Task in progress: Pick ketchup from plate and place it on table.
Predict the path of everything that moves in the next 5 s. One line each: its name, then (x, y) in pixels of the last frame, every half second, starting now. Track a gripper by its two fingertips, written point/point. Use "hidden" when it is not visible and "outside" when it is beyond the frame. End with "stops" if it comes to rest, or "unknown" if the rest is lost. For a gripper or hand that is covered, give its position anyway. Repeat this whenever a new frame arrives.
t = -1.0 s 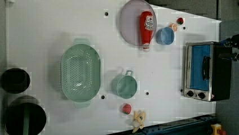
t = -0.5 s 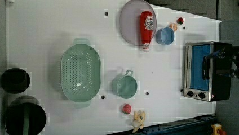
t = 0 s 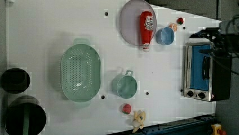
red ketchup bottle: (146, 29) (146, 29) (146, 29) (146, 29) (147, 26) (149, 25) (163, 26) (181, 29) (189, 47) (171, 65) (162, 69)
black robot gripper: (190, 37)/(199, 51) (161, 36)/(171, 44) (147, 30)/(157, 36) (144, 30)/(155, 34) (143, 27)/(153, 30) (142, 27)/(153, 29) (156, 28)/(166, 30) (173, 30)/(184, 32) (180, 48)/(191, 50) (164, 66)/(175, 68) (160, 67)/(170, 70)

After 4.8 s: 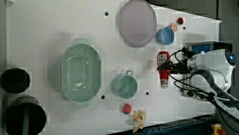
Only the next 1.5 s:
red ketchup bottle: (164, 68) (160, 70) (157, 71) (157, 71)
black robot gripper: (157, 69)/(168, 70) (164, 65)/(175, 70) (173, 60)/(184, 70) (210, 50)/(219, 65)

